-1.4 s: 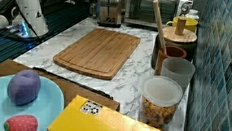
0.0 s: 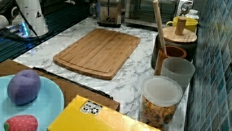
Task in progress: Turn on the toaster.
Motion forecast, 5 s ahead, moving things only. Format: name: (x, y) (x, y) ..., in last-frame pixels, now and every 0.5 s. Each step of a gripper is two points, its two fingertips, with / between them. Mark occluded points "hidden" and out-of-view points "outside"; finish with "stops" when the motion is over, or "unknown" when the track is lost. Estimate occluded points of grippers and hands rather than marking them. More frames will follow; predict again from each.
toaster lever: (108, 5) (108, 5) (108, 5) (108, 5) (108, 5) (108, 5) (108, 7) (108, 10) (108, 13) (108, 15) (108, 15)
black robot gripper: outside outside outside outside (106, 2)/(108, 2) (106, 4)/(108, 4) (107, 6)/(109, 6) (107, 9)/(109, 9) (107, 12)/(109, 12) (107, 14)/(109, 14) (107, 14)/(109, 14)

